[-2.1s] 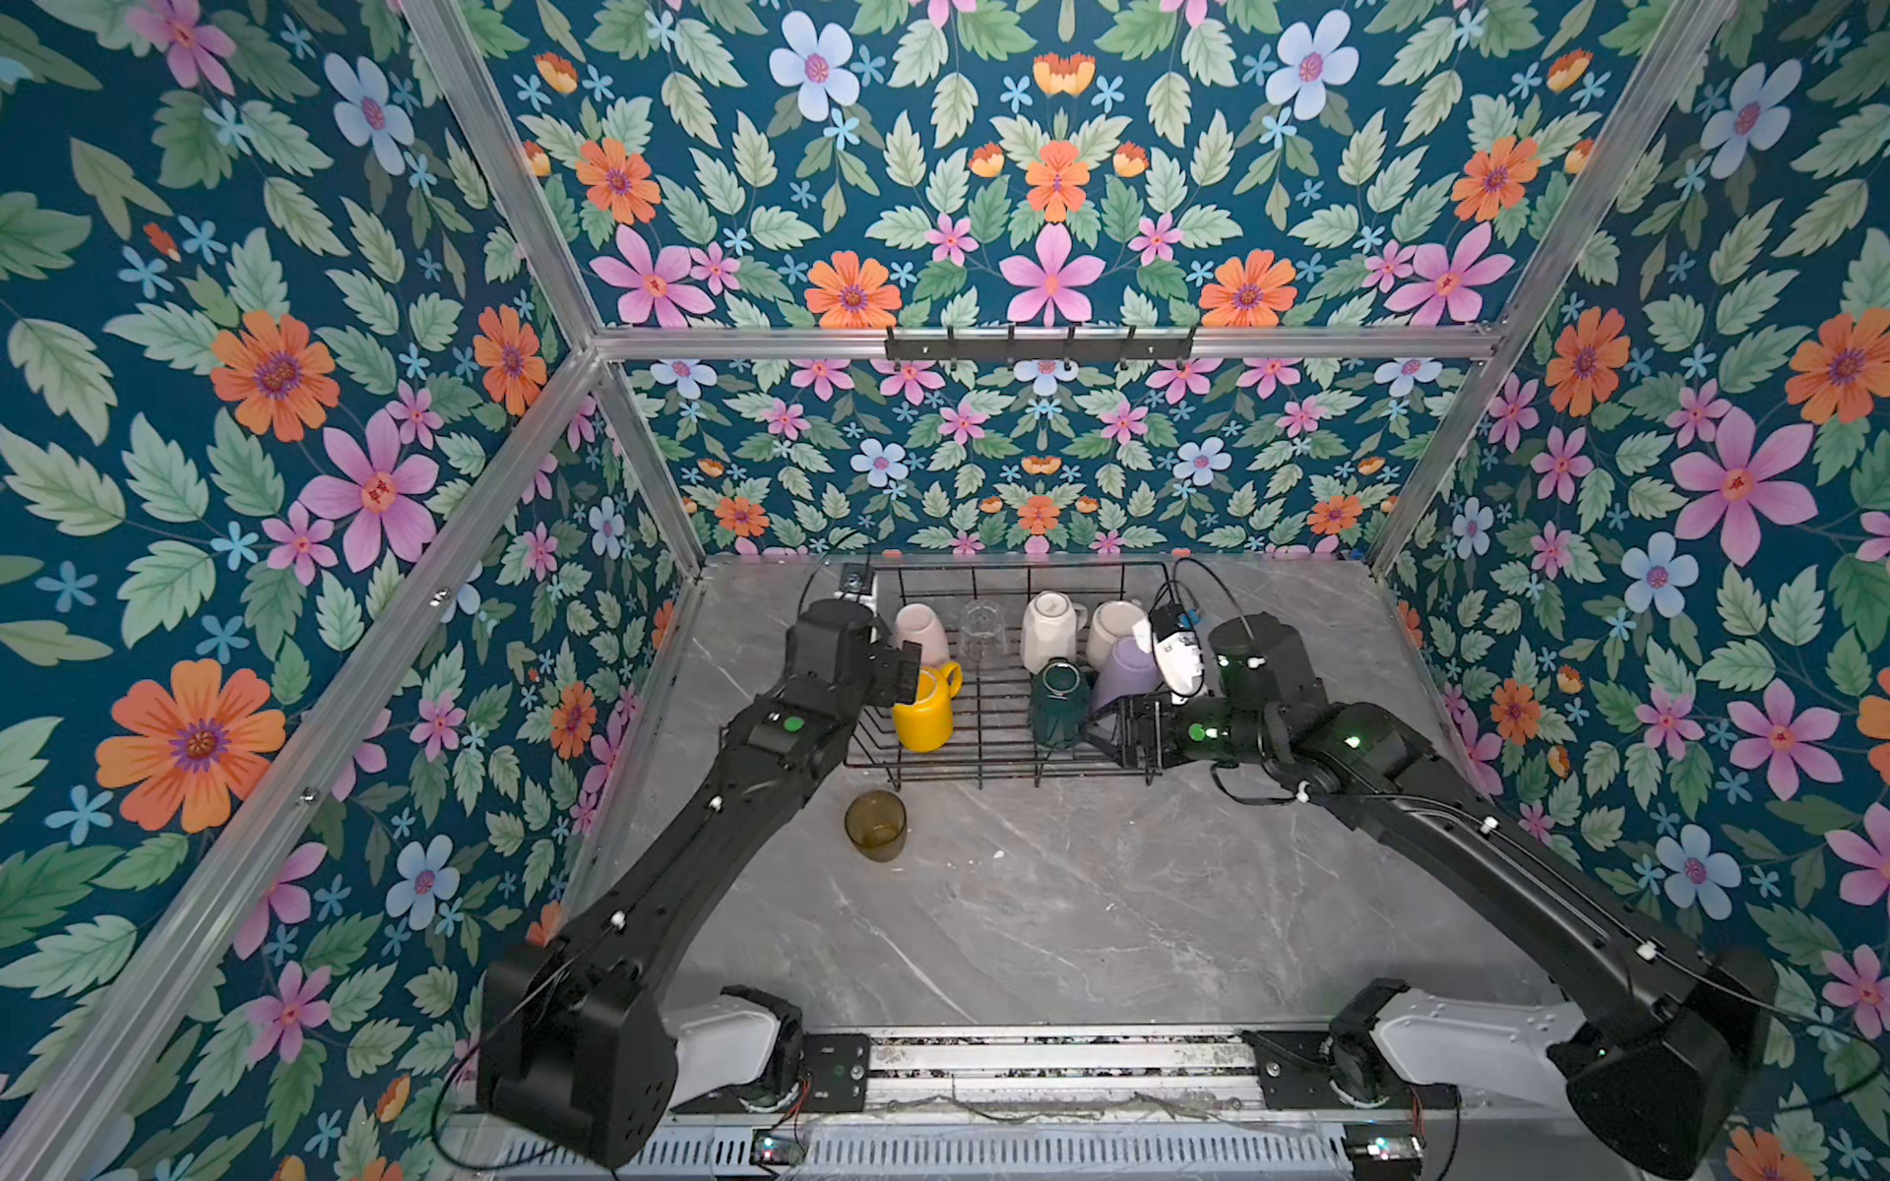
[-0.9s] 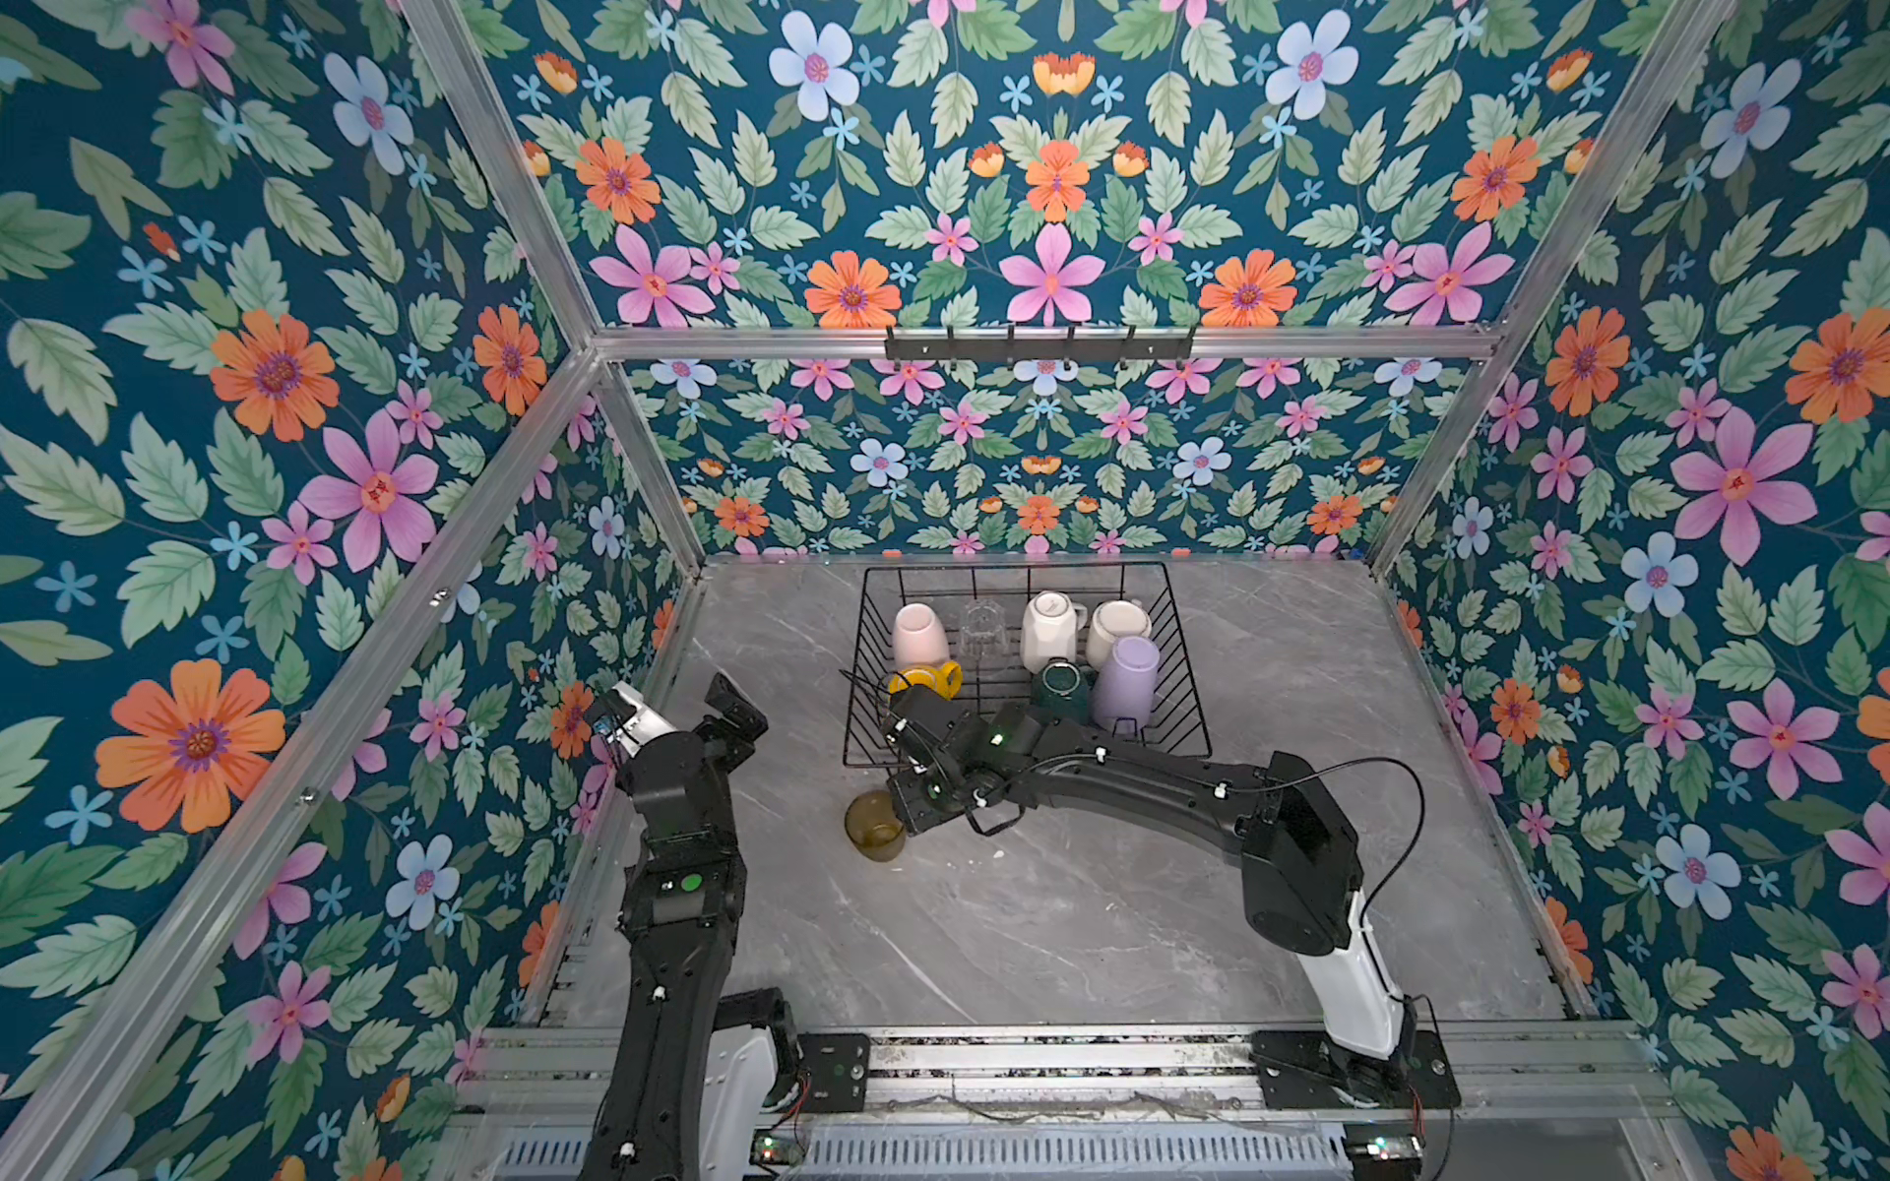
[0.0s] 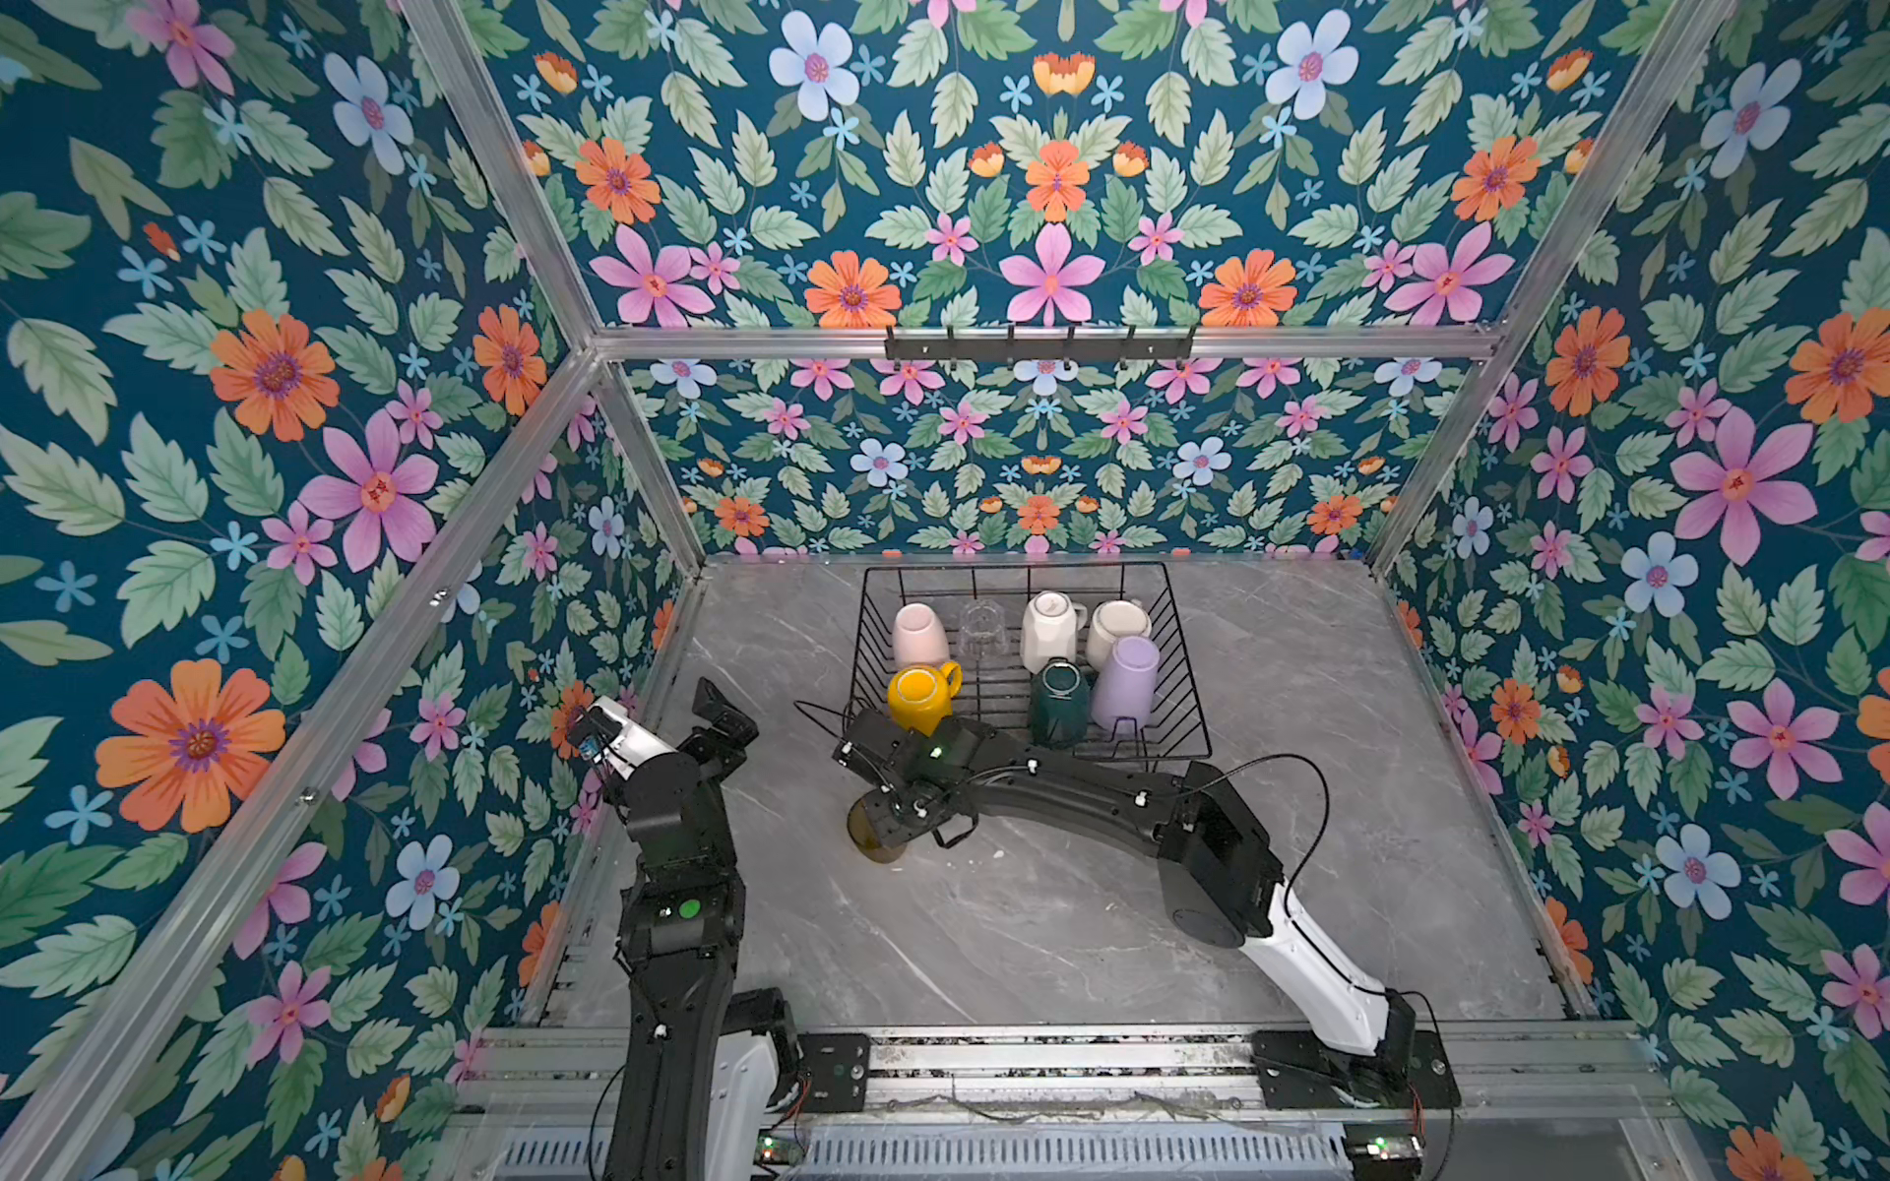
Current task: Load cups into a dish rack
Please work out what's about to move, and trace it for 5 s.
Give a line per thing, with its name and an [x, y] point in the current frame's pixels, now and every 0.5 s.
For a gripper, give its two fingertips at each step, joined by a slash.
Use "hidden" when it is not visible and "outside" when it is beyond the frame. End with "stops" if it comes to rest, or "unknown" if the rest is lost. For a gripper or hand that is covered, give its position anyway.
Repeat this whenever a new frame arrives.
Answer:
olive textured glass: [877, 827] [893, 832] [962, 778] [1071, 676] [1047, 685] [1009, 704] [979, 712] [956, 712] [938, 712] [929, 711] [926, 700]
robot's left gripper: [642, 738]/[706, 683] [642, 738]/[706, 683] [666, 715]/[731, 670] [788, 640]/[836, 645] [927, 642]/[933, 702] [933, 654]/[938, 720] [934, 663]/[940, 732] [940, 671]/[944, 744] [946, 677]/[948, 749] [950, 681]/[951, 747] [949, 684]/[951, 720]
robot's right gripper: [883, 821]/[903, 810] [904, 824]/[906, 823] [982, 770]/[984, 769] [1092, 674]/[1093, 674] [1061, 673]/[1061, 674] [1020, 691]/[1020, 691] [989, 705]/[989, 704] [965, 705]/[965, 704] [946, 704]/[946, 704] stops

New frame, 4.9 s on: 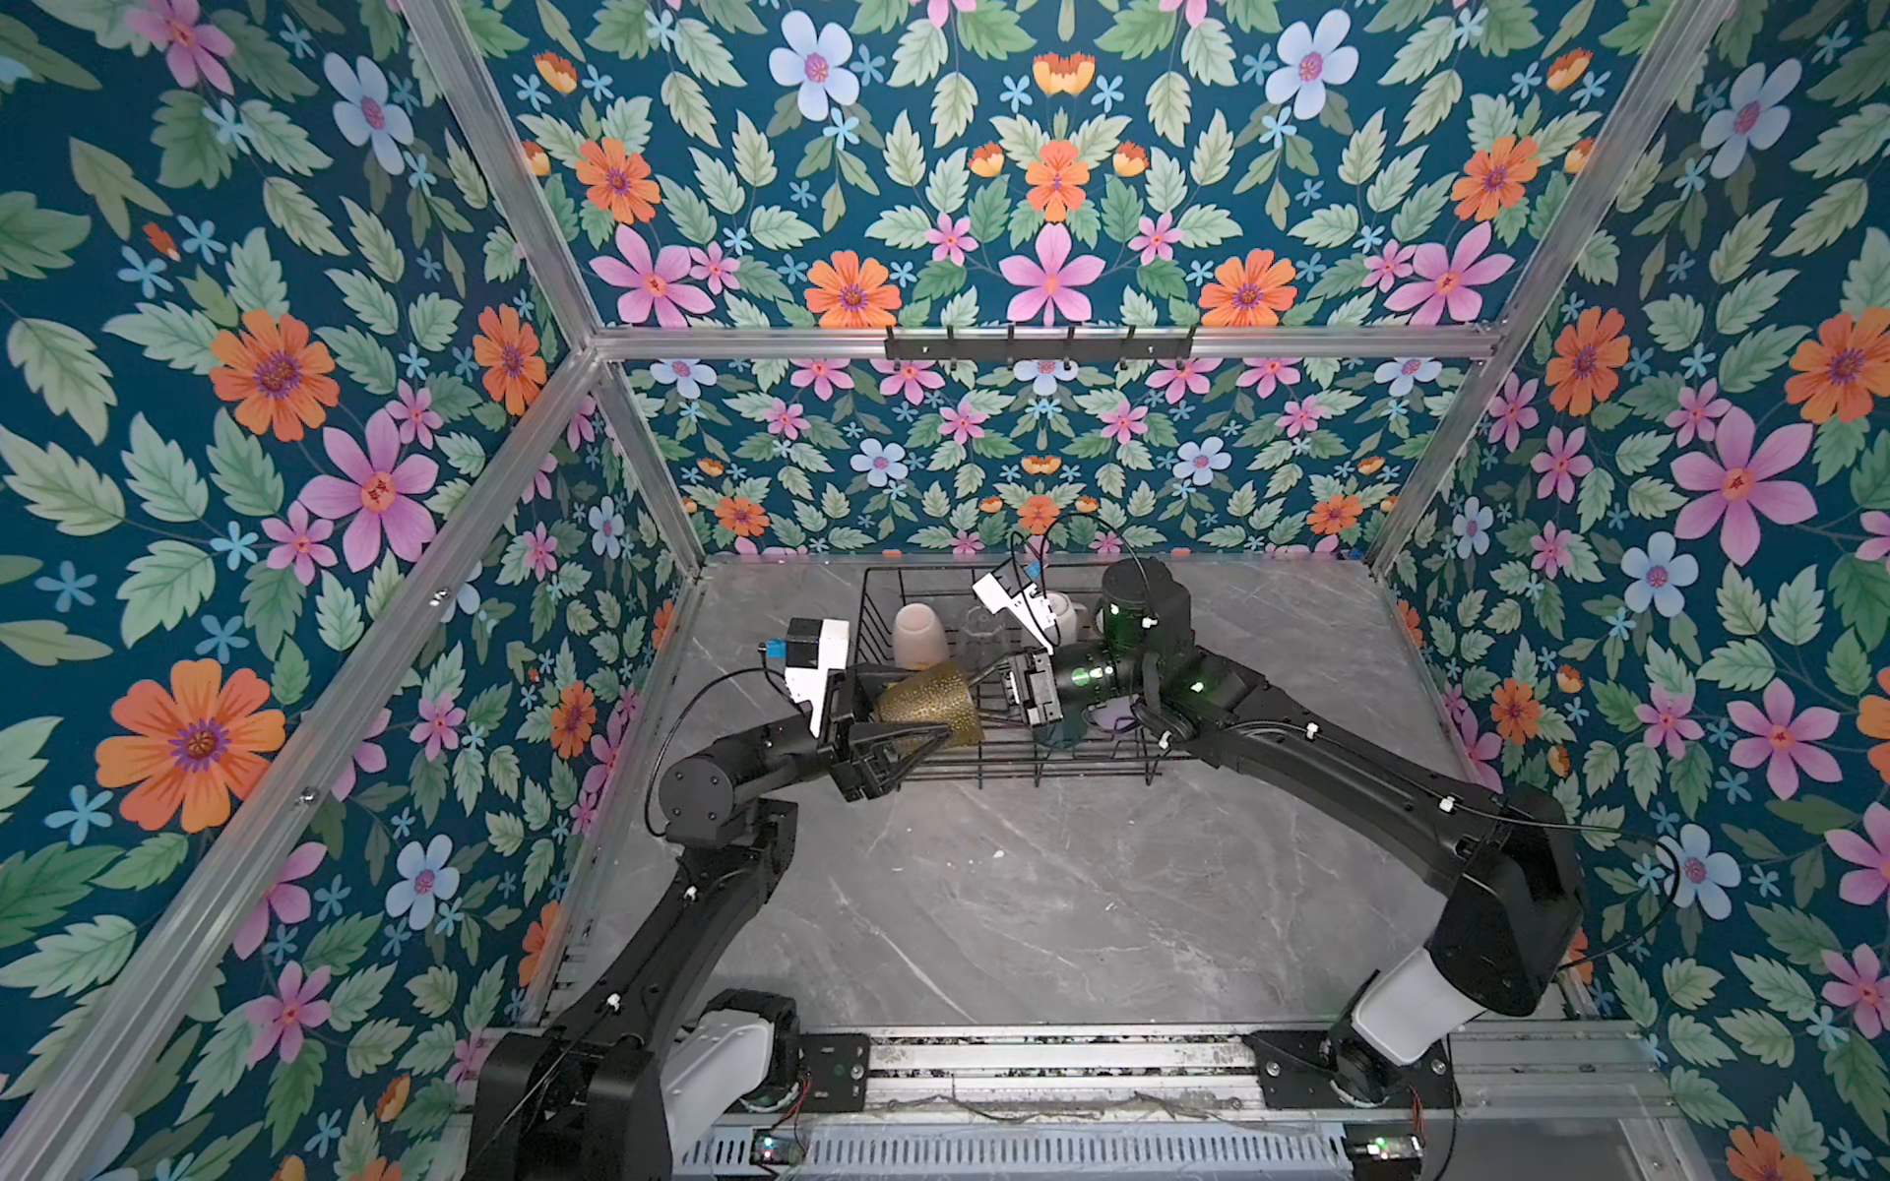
olive textured glass: [927, 709] [924, 677] [926, 650] [946, 638] [969, 637] [995, 672] [995, 694] [995, 707] stops
robot's left gripper: [950, 685]/[952, 728] [946, 673]/[955, 725] [914, 626]/[948, 658] [910, 613]/[952, 627] [955, 629]/[1001, 643] [971, 663]/[1017, 680] [973, 689]/[1017, 705] [976, 705]/[1019, 720] [969, 706]/[1018, 723] [956, 685]/[1018, 702] [849, 631]/[926, 632]
robot's right gripper: [937, 704]/[937, 704] [951, 698]/[956, 691] [1079, 670]/[1123, 665] [1154, 667]/[1214, 671] [1159, 667]/[1222, 670] [1163, 675]/[1227, 676] [1166, 677]/[1230, 679] [1167, 678]/[1230, 680] [1170, 675]/[1234, 676] [1181, 664]/[1246, 665] [1216, 676]/[1280, 687]

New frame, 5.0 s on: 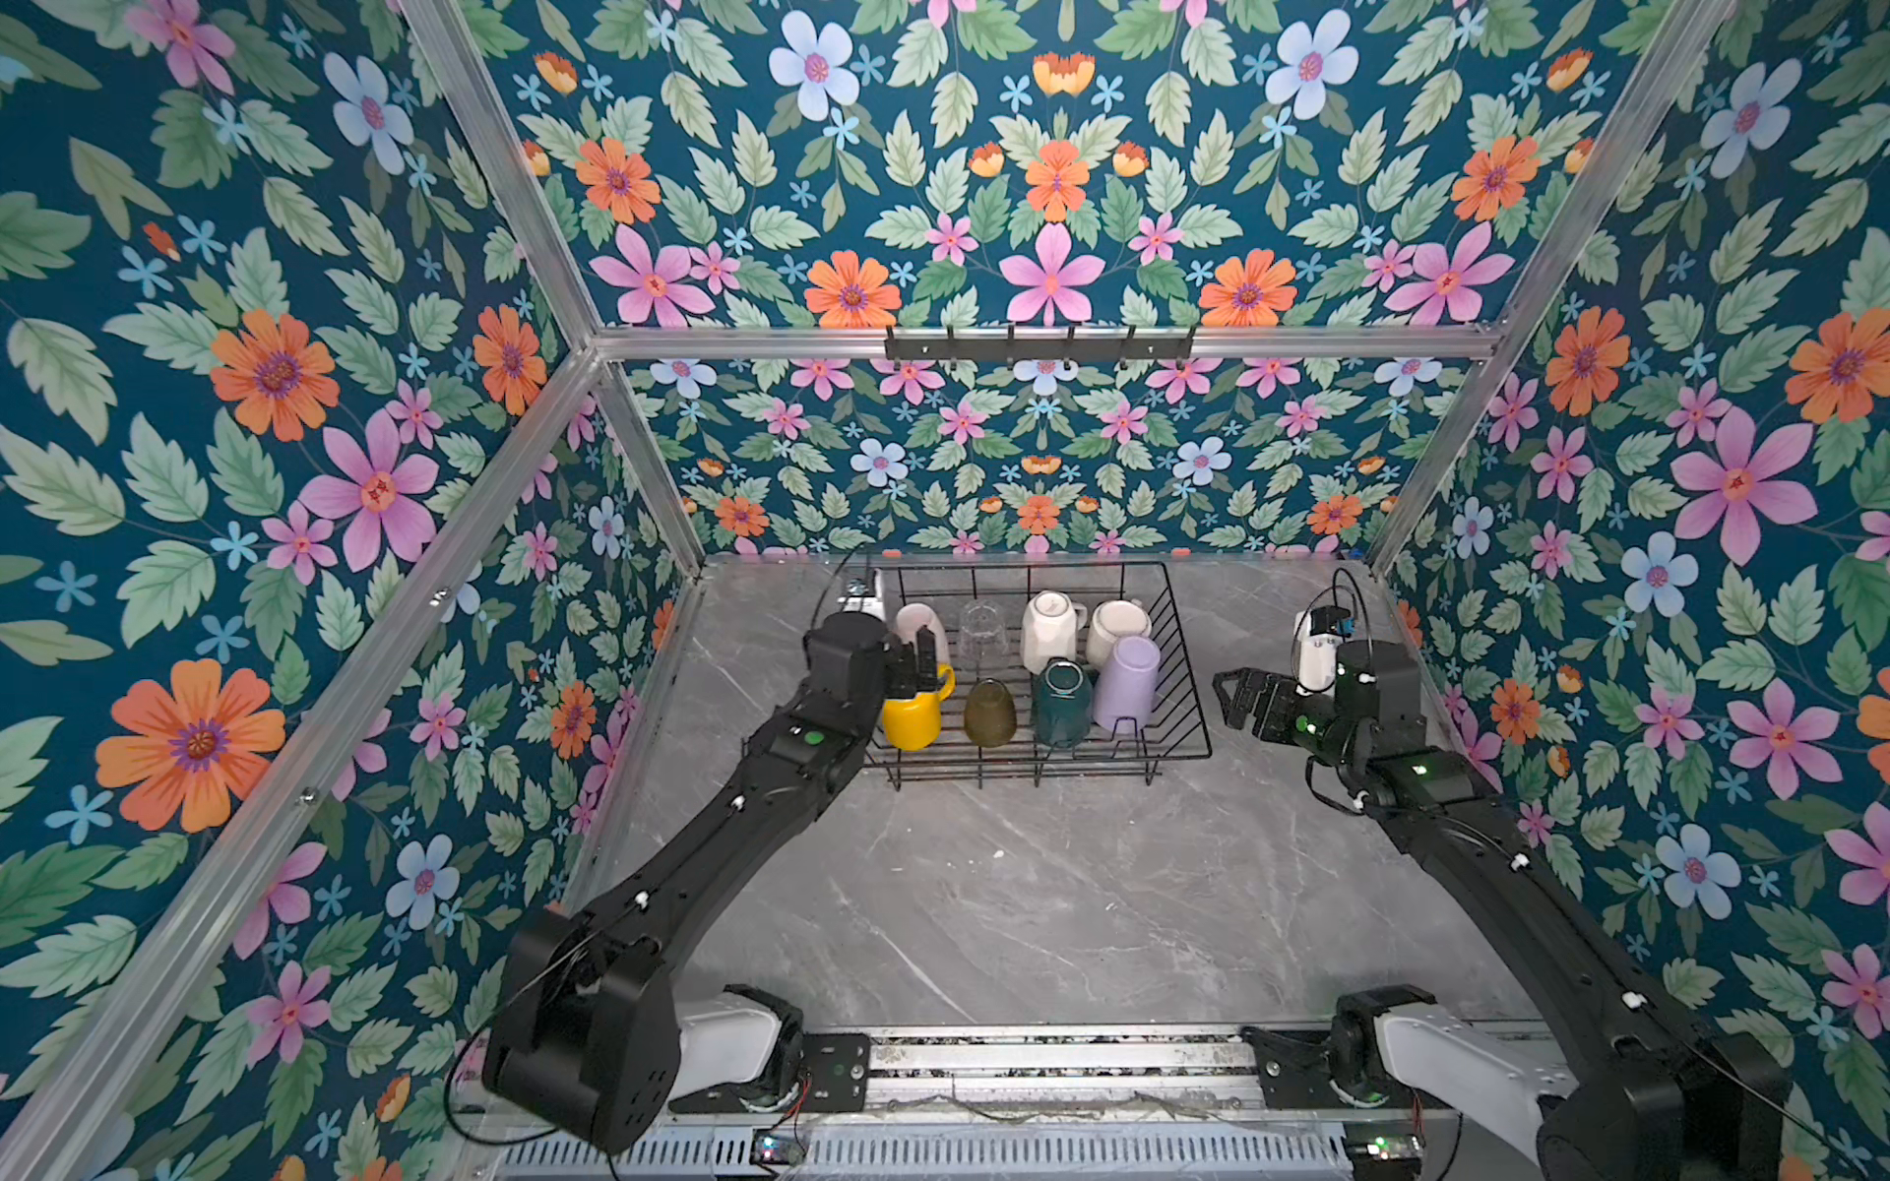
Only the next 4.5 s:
robot's left gripper: [849, 631]/[926, 632] [725, 732]/[801, 711] [718, 747]/[792, 726] [725, 721]/[799, 704] stops
robot's right gripper: [1216, 676]/[1280, 687] [1251, 706]/[1322, 715] [1250, 726]/[1321, 730] [1256, 720]/[1326, 725] stops

